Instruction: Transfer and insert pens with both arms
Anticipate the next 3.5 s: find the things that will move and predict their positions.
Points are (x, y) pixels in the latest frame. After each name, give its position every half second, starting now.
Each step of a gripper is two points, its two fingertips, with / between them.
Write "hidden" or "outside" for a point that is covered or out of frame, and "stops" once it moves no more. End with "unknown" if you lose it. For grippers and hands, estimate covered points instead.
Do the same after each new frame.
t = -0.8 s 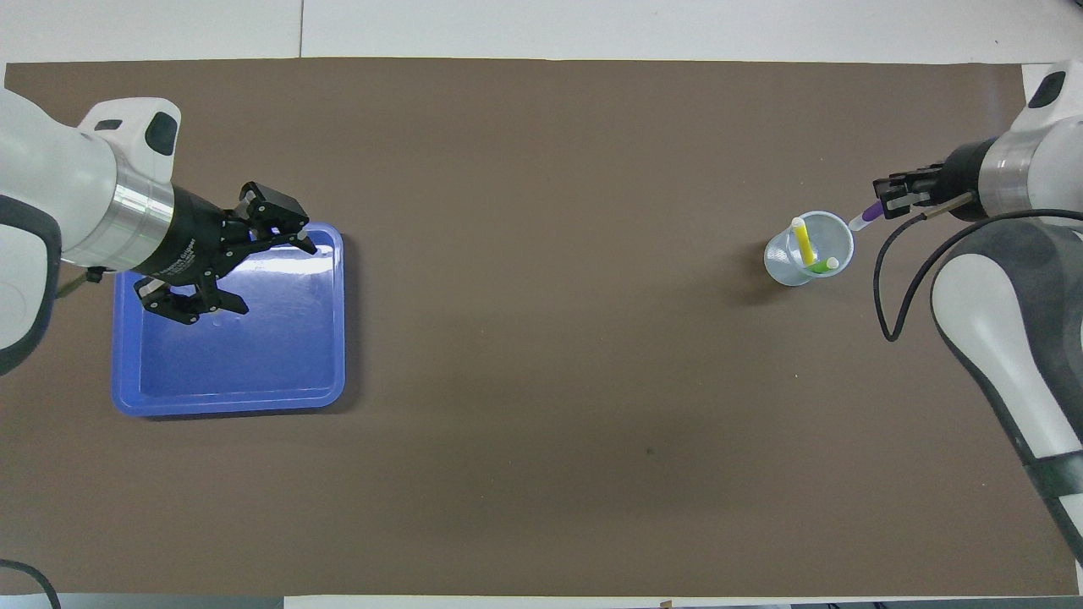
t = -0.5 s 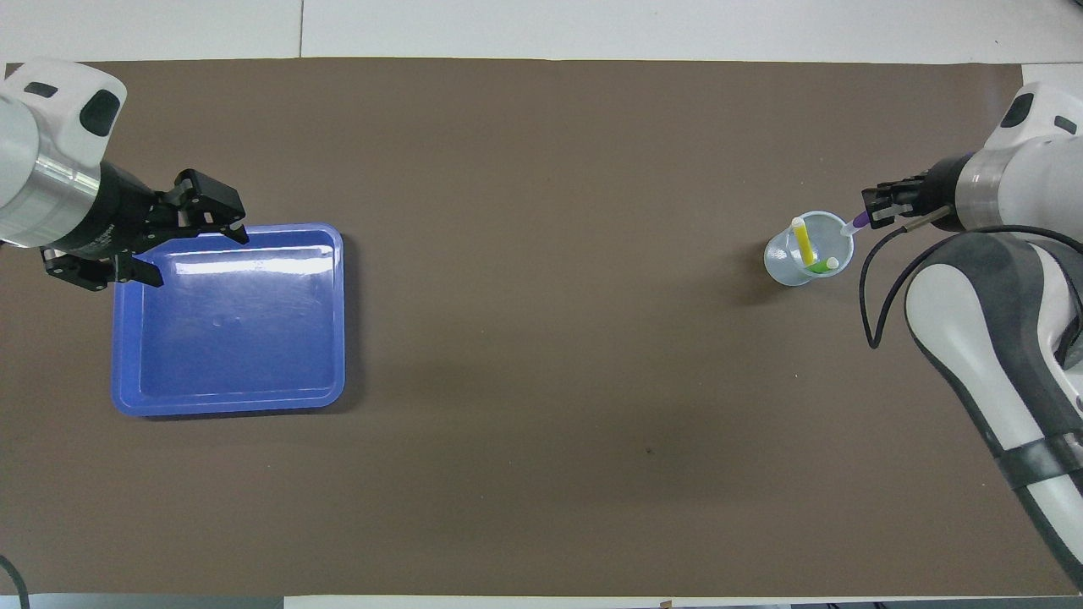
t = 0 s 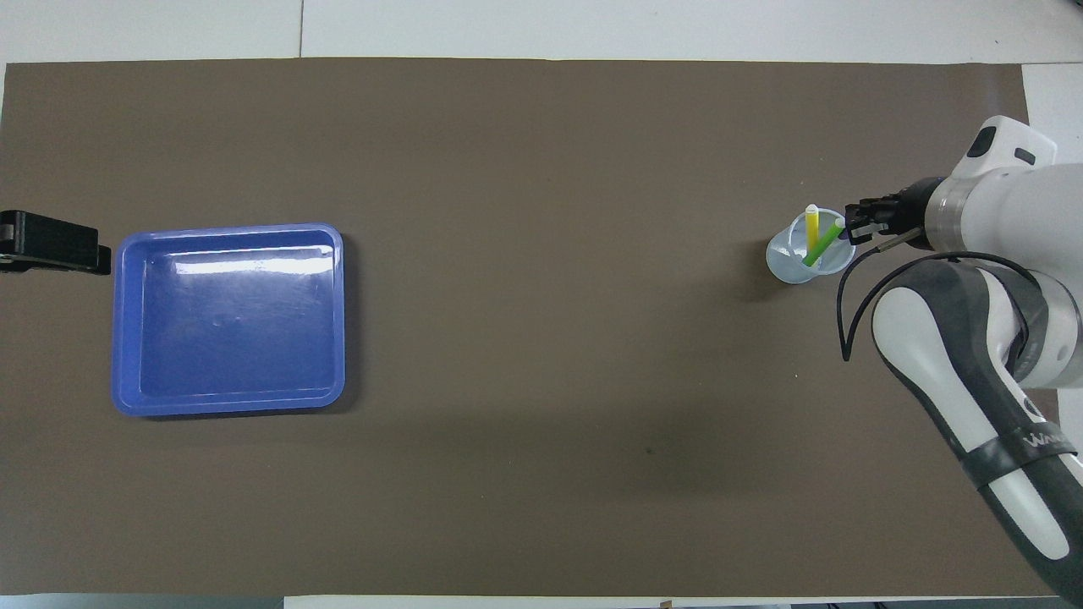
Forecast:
green pen: (821, 249) (815, 248) (800, 244) stops
robot's left gripper: (97, 258)/outside (134, 270)/(30, 269) (130, 270)/(25, 269) (108, 273)/outside (141, 282)/(41, 282) (157, 262)/(61, 262) (153, 254)/(56, 255) (151, 244)/(53, 245)
robot's right gripper: (861, 208)/(849, 213) (866, 200)/(828, 215) (900, 174)/(833, 195) (950, 187)/(874, 187) (1011, 208)/(923, 201) (1023, 239)/(933, 231) (1026, 240)/(936, 232) (1029, 246)/(938, 239)

